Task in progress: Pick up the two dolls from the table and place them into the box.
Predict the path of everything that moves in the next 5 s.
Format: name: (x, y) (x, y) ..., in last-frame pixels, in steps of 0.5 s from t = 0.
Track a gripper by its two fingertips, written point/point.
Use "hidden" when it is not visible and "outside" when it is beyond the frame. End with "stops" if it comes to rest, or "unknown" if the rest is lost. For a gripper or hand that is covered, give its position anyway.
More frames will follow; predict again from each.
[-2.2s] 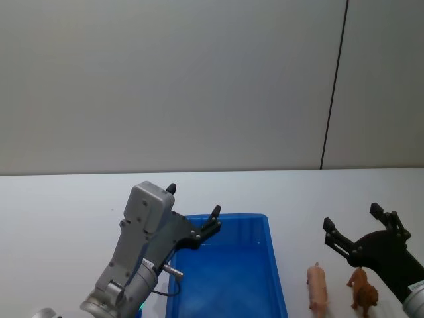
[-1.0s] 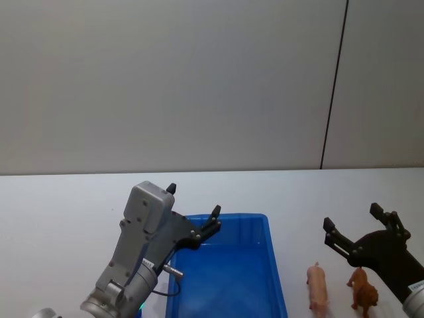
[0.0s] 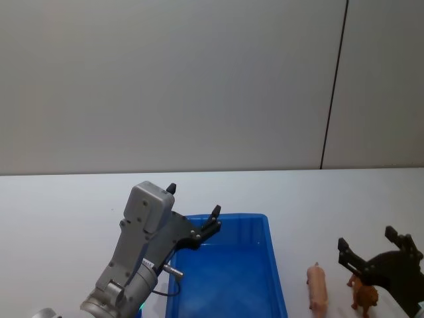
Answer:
brown toy lion: (363, 292) (363, 292) (363, 292) (362, 291) (360, 276) (335, 262) (294, 253) (253, 244) (227, 256) (205, 273) (201, 276)
robot's right gripper: (340, 242)/(385, 230) (345, 264)/(388, 253) (342, 284)/(384, 273) (345, 291)/(370, 283) (348, 281)/(366, 276) (333, 250)/(352, 243) (295, 236)/(312, 227) (245, 238)/(260, 227) (217, 245)/(245, 225) (231, 242)/(265, 221) (265, 245)/(303, 226)

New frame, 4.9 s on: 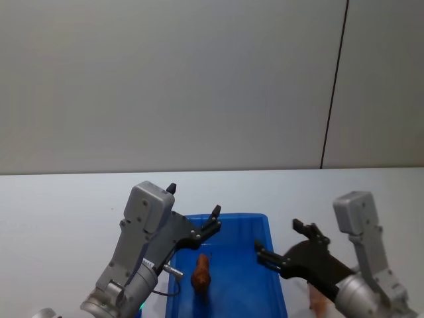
pink toy pig: (317, 291) (317, 291) (317, 291) (317, 291) (318, 290) (322, 289) (326, 287) (311, 271) (290, 252) (270, 233) (258, 252)
robot's right gripper: (257, 243)/(294, 224) (292, 258)/(332, 242) (305, 281)/(346, 266) (304, 296)/(345, 281) (296, 300)/(335, 286) (294, 300)/(327, 287) (317, 295)/(332, 290) (326, 278)/(342, 274) (306, 253)/(320, 247) (263, 243)/(276, 235) (226, 243)/(247, 230)

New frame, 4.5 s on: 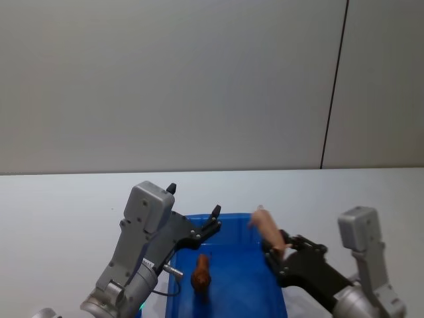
pink toy pig: (270, 233) (258, 252) (246, 272) (238, 284) stops
robot's left gripper: (172, 186)/(214, 207) (172, 186)/(214, 207) (172, 186)/(214, 207) (172, 186)/(214, 207) (172, 186)/(214, 207) (172, 187)/(214, 208) (160, 191)/(202, 210) (135, 209)/(178, 225) (115, 237)/(157, 252) (105, 263)/(148, 275) (101, 281)/(143, 292)
robot's right gripper: (263, 243)/(276, 235) (226, 243)/(247, 230) (228, 246)/(263, 227) (259, 241)/(298, 224) (294, 240)/(336, 226) (306, 239)/(349, 227) (310, 240)/(353, 227) stops

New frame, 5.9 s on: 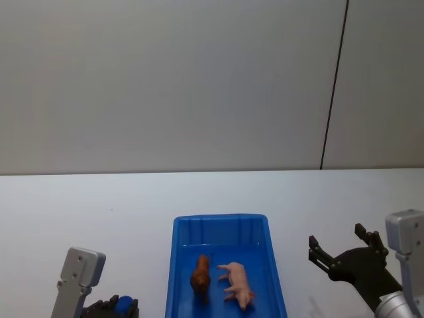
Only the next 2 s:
blue ball: (124, 310) (125, 295) (142, 260) (169, 239) (187, 235)
robot's left gripper: (115, 299)/(131, 303) (119, 284)/(128, 286) (137, 246)/(143, 248) (167, 226)/(173, 229) (196, 221)/(213, 233)

